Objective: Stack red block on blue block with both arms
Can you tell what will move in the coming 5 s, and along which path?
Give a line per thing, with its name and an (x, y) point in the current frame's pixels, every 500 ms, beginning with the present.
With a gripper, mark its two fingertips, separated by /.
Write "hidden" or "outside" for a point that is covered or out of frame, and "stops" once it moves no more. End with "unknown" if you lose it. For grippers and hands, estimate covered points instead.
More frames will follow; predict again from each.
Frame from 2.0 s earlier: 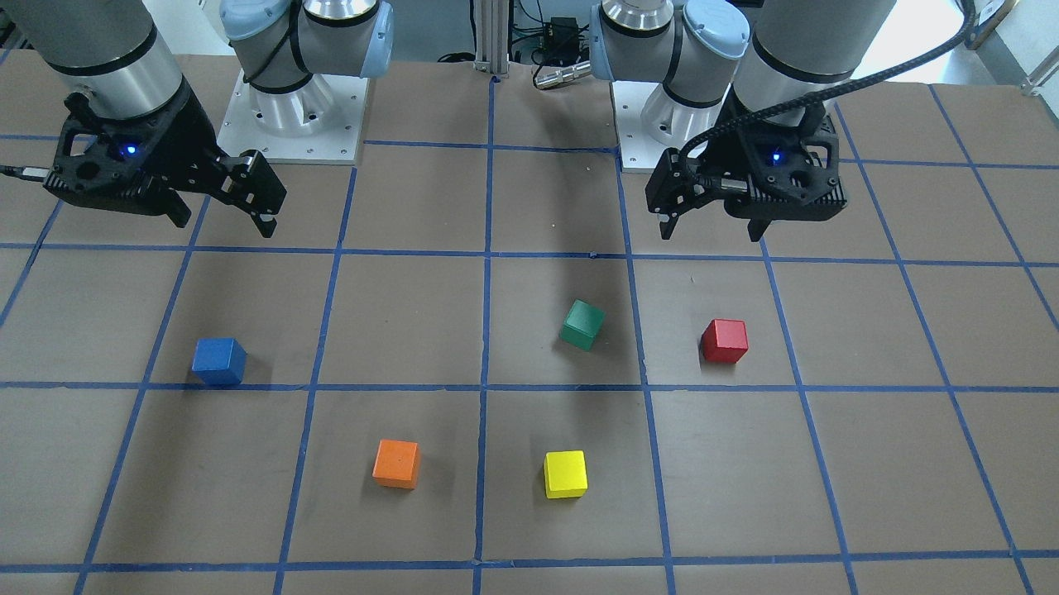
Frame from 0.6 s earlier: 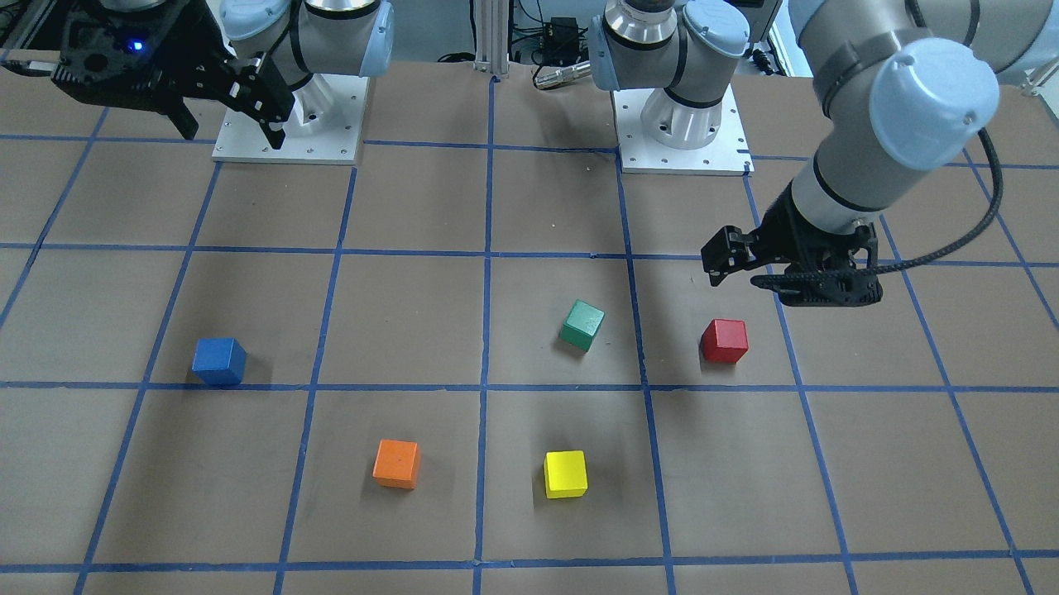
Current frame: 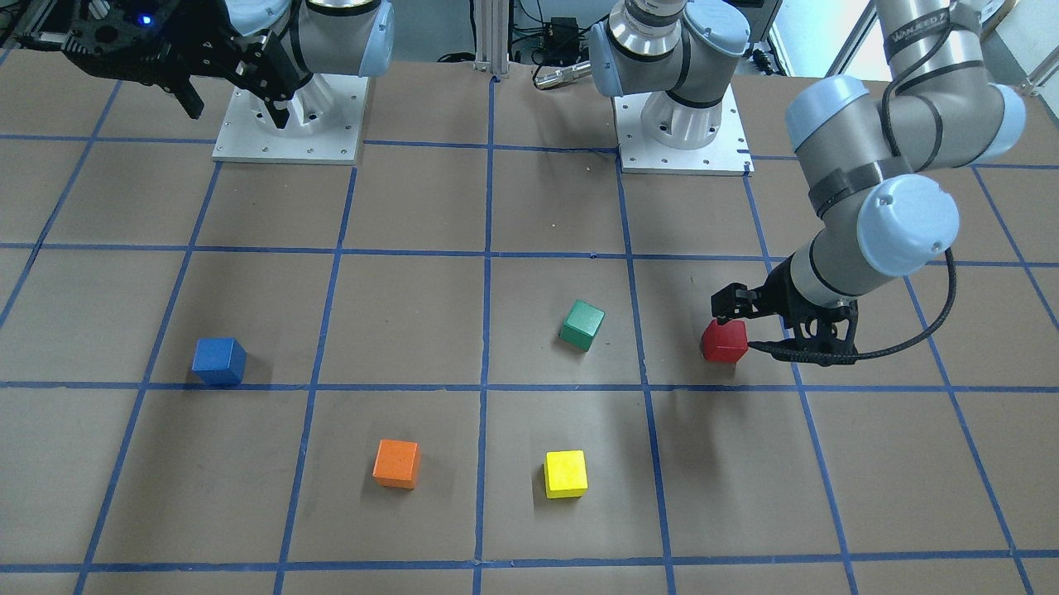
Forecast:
red block: (723, 340) (724, 342) (725, 343) (691, 345) (644, 347) (563, 358) (485, 369) (482, 387) stops
robot's left gripper: (782, 321)/(722, 318) (768, 338)/(712, 331) (752, 345)/(705, 338) (736, 351)/(703, 345) (660, 352)/(624, 347) (550, 361)/(513, 360) (505, 375)/(469, 375) (501, 389)/(463, 389) (520, 376)/(455, 373) (657, 302)/(582, 286) (730, 245)/(650, 228)
robot's right gripper: (283, 125)/(204, 116) (292, 122)/(214, 114) (295, 122)/(218, 114) (295, 123)/(218, 114) (295, 123)/(218, 115) (295, 124)/(218, 115) (295, 124)/(218, 115) (295, 124)/(218, 115) (296, 126)/(218, 117) (300, 163)/(223, 155) (344, 228)/(268, 228)

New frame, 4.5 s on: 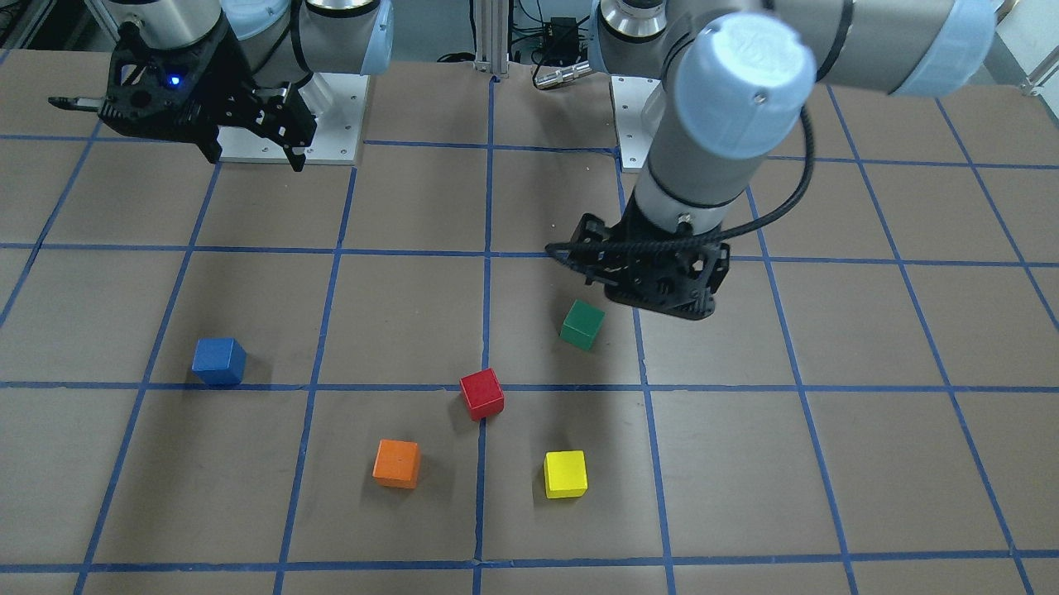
red block: (482, 393) (482, 393) (482, 393) (482, 394) (483, 395) (484, 397) (486, 398) (491, 398) (450, 382) (380, 356) (312, 333)
robot's left gripper: (667, 296)/(591, 279) (732, 245)/(651, 229) (739, 257)/(659, 251) (750, 247)/(673, 247) stops
robot's right gripper: (300, 167)/(223, 160) (351, 234)/(275, 235) (430, 297)/(357, 307) (475, 325)/(407, 339) (495, 353)/(432, 368) (503, 371)/(443, 386) (506, 385)/(447, 401) (507, 392)/(464, 404) (508, 389)/(473, 399) (446, 350)/(406, 358) (339, 335)/(298, 334)

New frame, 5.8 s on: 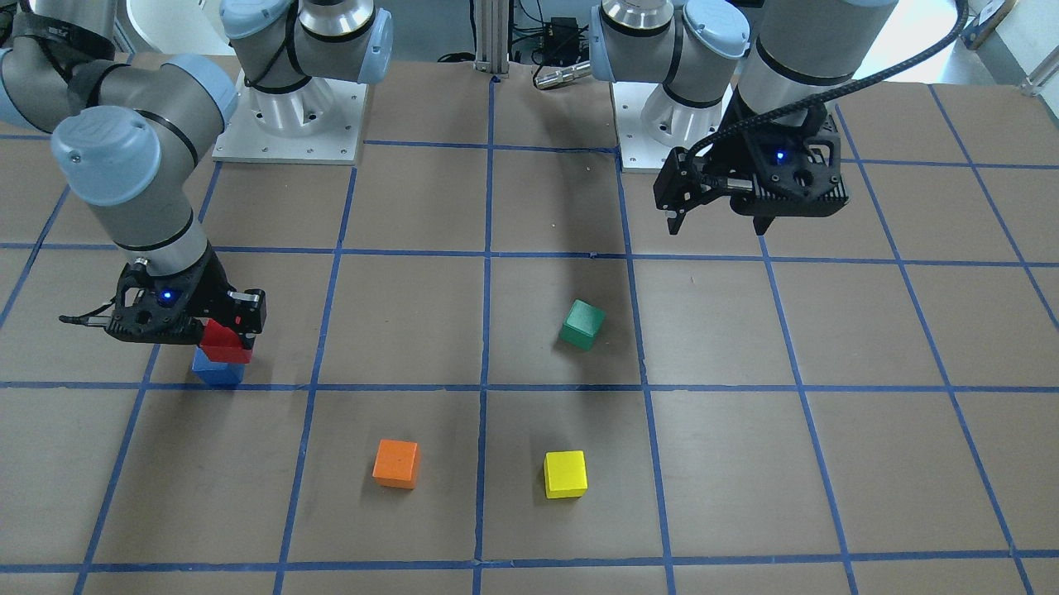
red block: (223, 340) (212, 342) (201, 343) (196, 343) (192, 343) (187, 342) (192, 343) (198, 344) stops
robot's right gripper: (250, 345)/(209, 343) (220, 348)/(180, 347) (219, 347)/(180, 349) (222, 347)/(183, 349) (220, 347)/(181, 349) (208, 345)/(170, 347) (218, 346)/(180, 349) (218, 348)/(181, 350) (222, 346)/(186, 349) (223, 345)/(186, 347) (231, 341)/(182, 344)

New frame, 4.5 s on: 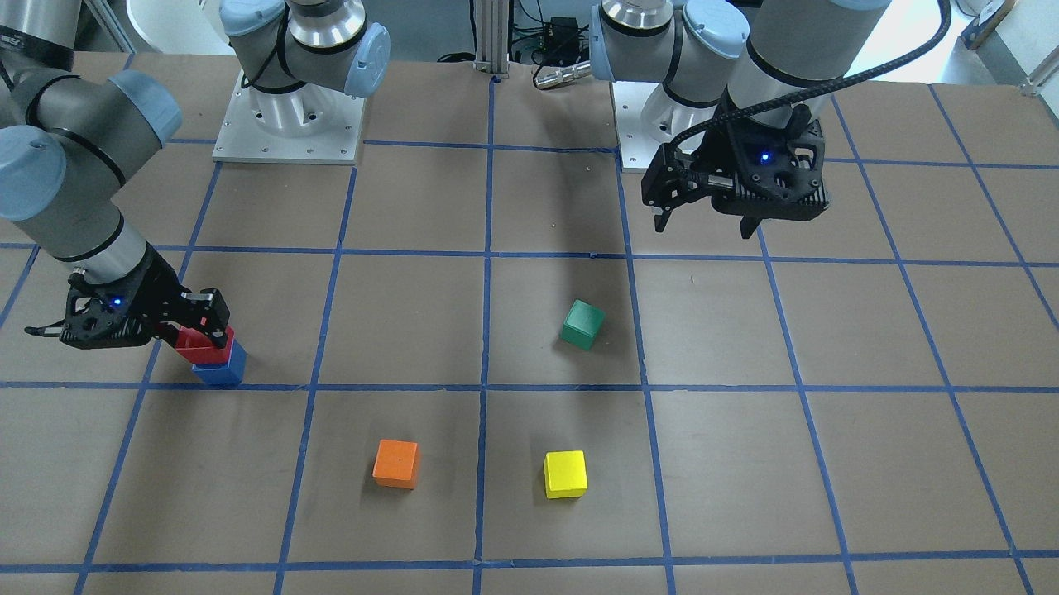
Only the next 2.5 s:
robot's right gripper: (223, 344)/(186, 347) (231, 341)/(181, 344) (225, 339)/(162, 343) (206, 325)/(140, 327) (226, 272)/(151, 269) (291, 240)/(213, 232)

